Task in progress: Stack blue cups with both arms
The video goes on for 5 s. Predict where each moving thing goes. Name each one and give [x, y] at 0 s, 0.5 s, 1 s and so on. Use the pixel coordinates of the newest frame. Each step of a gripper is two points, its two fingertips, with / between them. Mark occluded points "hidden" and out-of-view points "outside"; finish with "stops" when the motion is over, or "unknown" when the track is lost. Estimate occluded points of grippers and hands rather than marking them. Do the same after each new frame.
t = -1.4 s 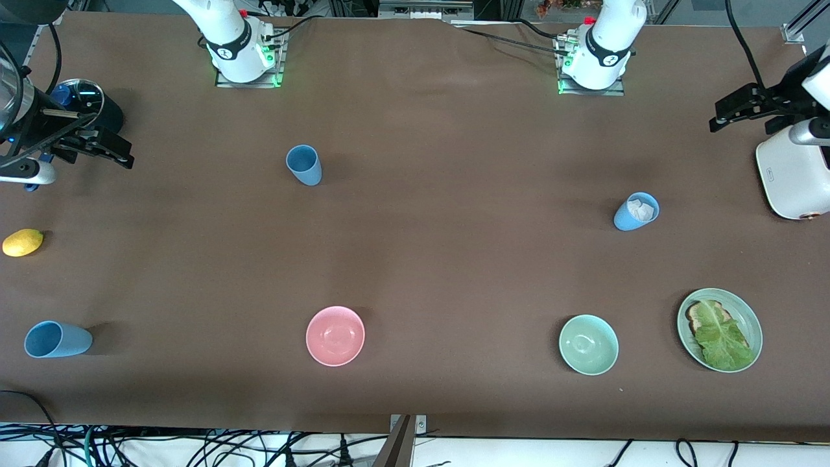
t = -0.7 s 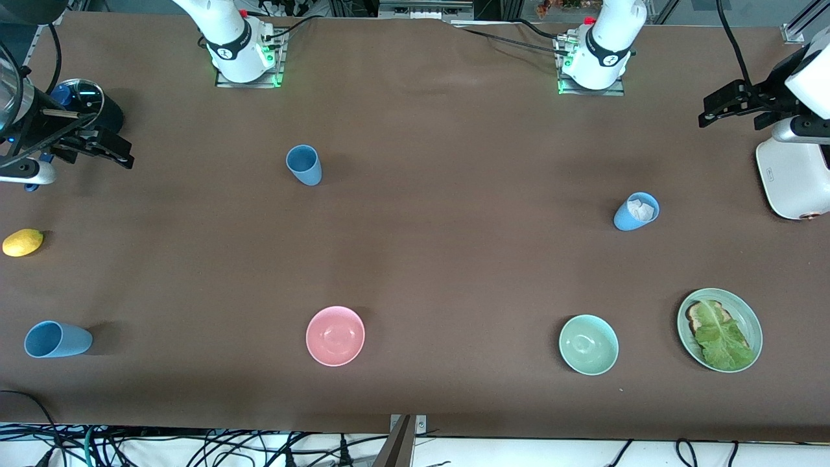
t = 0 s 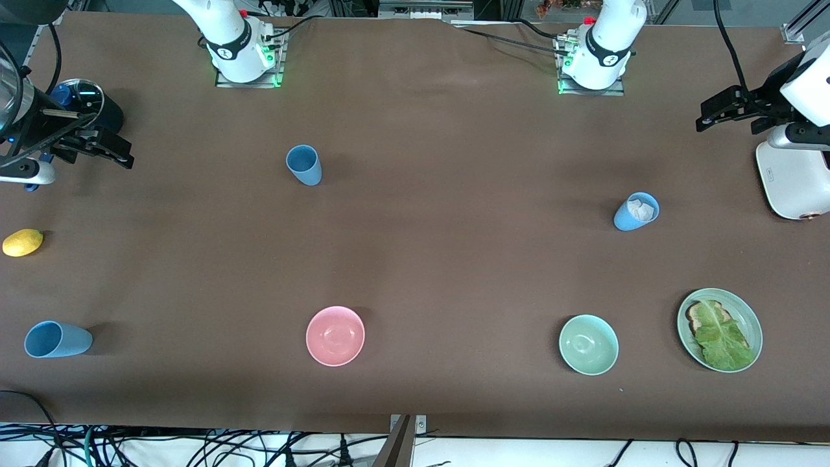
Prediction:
robot's left gripper: [699, 125]/[750, 128] [700, 126]/[751, 131] [701, 128]/[753, 133] [700, 129]/[752, 134] [700, 129]/[752, 134] [699, 130]/[751, 135] [677, 181]/[723, 186] [662, 215]/[704, 217] [677, 237]/[714, 240] [652, 224]/[688, 228] [644, 217]/[680, 221]

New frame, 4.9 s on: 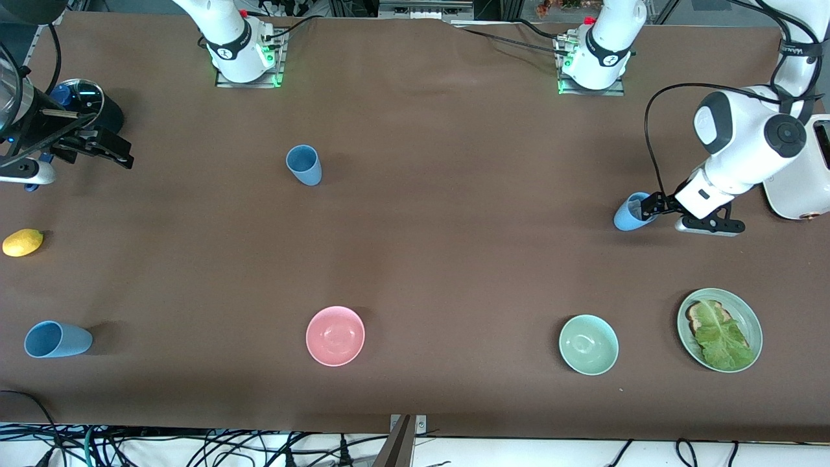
blue cup with crumpled paper: [637, 211] [637, 211] [637, 211] [637, 212] [637, 212] [637, 212] [637, 210] [637, 208] [602, 200] [520, 185] [452, 184]
robot's left gripper: [645, 217]/[681, 221] [641, 214]/[677, 219] [642, 214]/[678, 220] [641, 214]/[677, 220] [641, 217]/[671, 222] [652, 221]/[656, 222] [654, 221]/[656, 221] [665, 215]/[668, 215] [629, 202]/[632, 202] [536, 183]/[539, 182] [449, 169]/[451, 168]

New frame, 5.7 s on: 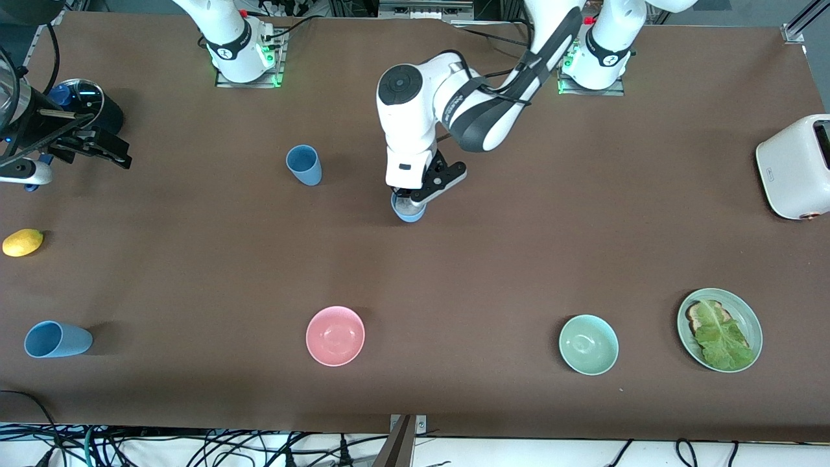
blue cup with crumpled paper: [409, 204] [406, 220] [408, 227] stops
robot's left gripper: [421, 195]/[423, 194] [418, 211]/[419, 210] [418, 219]/[420, 218] [409, 226]/[429, 213] [405, 224]/[438, 207] [458, 212]/[499, 199] [567, 230]/[615, 230] [661, 238]/[710, 245] [698, 226]/[750, 229] [687, 202]/[738, 207] [706, 177]/[763, 182]
robot's right gripper: [76, 159]/[128, 164] [76, 159]/[127, 164] [76, 159]/[127, 164] [76, 159]/[127, 164] [83, 148]/[134, 153] [124, 137]/[172, 138] [191, 157]/[234, 153] [264, 168]/[301, 165] [268, 164]/[303, 161] [279, 164]/[300, 163] [290, 166]/[291, 166]

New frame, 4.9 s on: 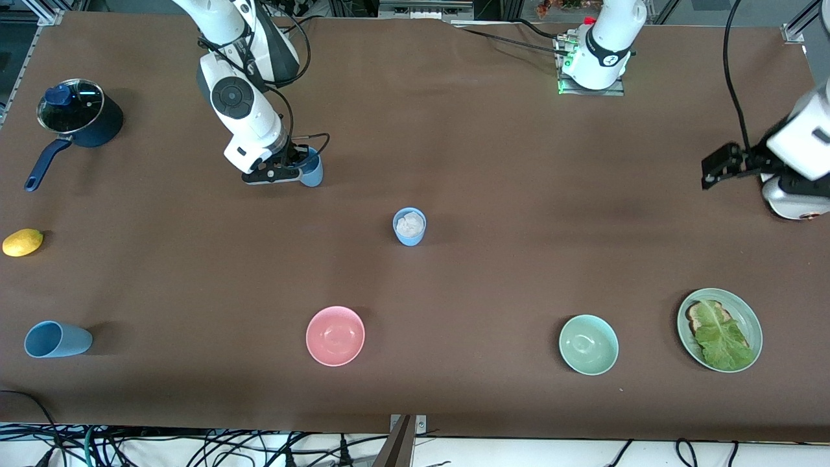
empty blue cup: [305, 166] [304, 170] [320, 176] [363, 190] [404, 206] [406, 211] [408, 215] stops
robot's left gripper: [705, 186]/[761, 190] [707, 138]/[768, 143] [714, 139]/[769, 143] [707, 137]/[762, 142] [703, 136]/[756, 142] stops
robot's right gripper: [290, 166]/[291, 165] [284, 165]/[286, 165] [295, 172]/[297, 172] [352, 184]/[354, 185] [387, 198]/[389, 198] [387, 205]/[389, 206] [383, 204]/[397, 206] [342, 205]/[382, 215] [243, 199]/[290, 203] [130, 190]/[178, 187] [58, 139]/[110, 141]

